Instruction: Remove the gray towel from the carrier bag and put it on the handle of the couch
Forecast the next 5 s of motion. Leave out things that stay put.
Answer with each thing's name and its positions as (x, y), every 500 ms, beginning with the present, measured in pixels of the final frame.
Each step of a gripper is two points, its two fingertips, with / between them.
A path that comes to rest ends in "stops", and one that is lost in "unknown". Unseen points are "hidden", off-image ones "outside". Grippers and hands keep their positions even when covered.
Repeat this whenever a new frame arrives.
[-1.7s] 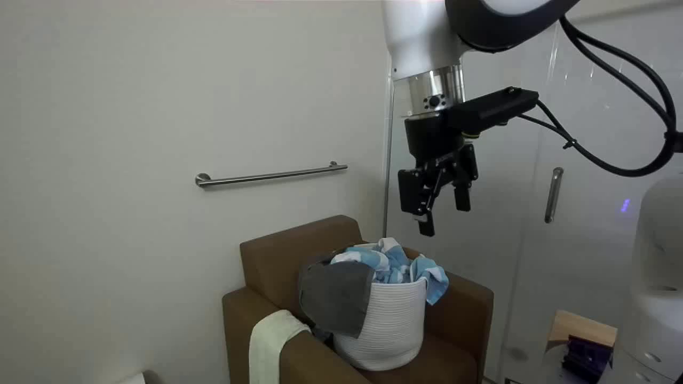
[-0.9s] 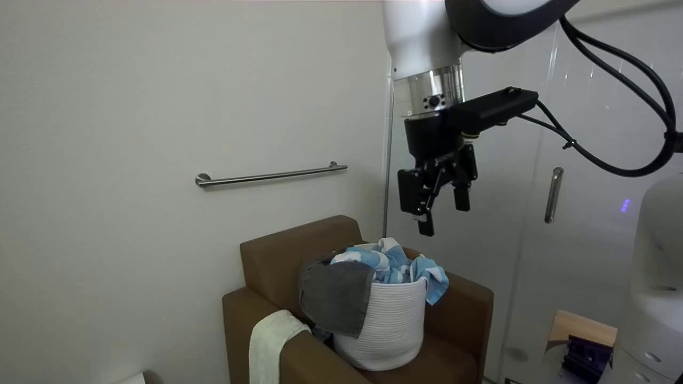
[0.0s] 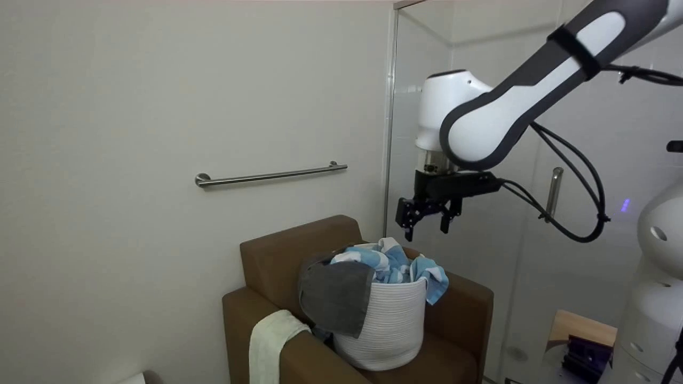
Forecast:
gray towel: (334, 294) (334, 294) (334, 294) (334, 294) (334, 294) (334, 295) (332, 295) (330, 294) (326, 292) (323, 288) (320, 282)
gripper: (443, 232)/(410, 239) (440, 242)/(409, 249) (420, 224)/(391, 230) (393, 249)/(366, 258) (388, 254)/(362, 262) (381, 264)/(355, 271) (375, 290)/(350, 296) (362, 291)/(349, 294) (350, 289)/(345, 290) (346, 284)/(337, 285) (333, 261)/(327, 262)

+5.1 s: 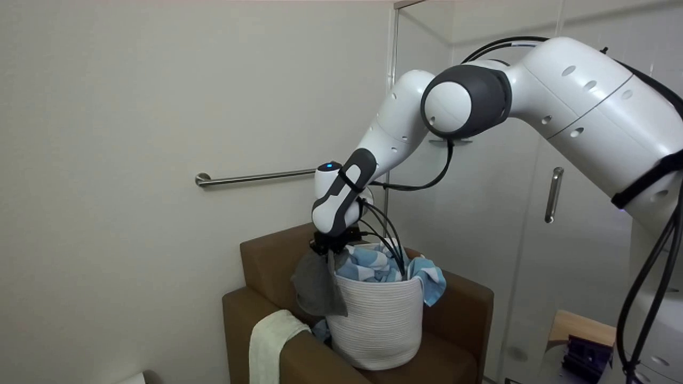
gray towel: (319, 281) (316, 284) (303, 263) (290, 240) (276, 226) (269, 200) (275, 205) (297, 228) (308, 257) (297, 290) (286, 324)
gripper: (330, 262)/(327, 262) (326, 265)/(323, 265) (300, 240)/(297, 240) (272, 203)/(269, 203) (266, 184)/(263, 184) (245, 146)/(242, 146) (279, 94)/(277, 94) (298, 112)/(296, 112) (309, 153)/(307, 153) (285, 209)/(283, 210) (252, 281)/(250, 281)

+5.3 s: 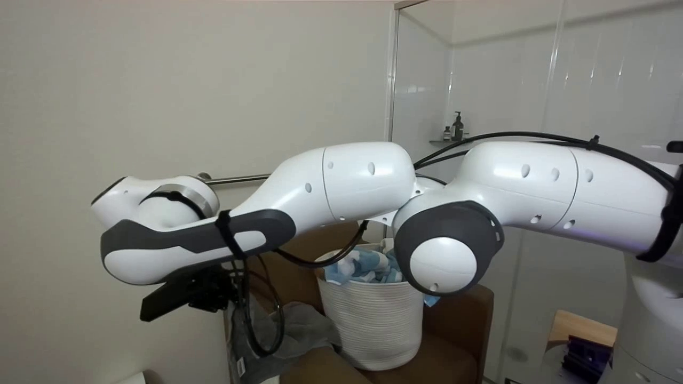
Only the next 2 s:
gripper: (248, 308)/(241, 311) (255, 302)/(230, 316) (263, 291)/(227, 306) (249, 286)/(210, 296) (245, 269)/(207, 281)

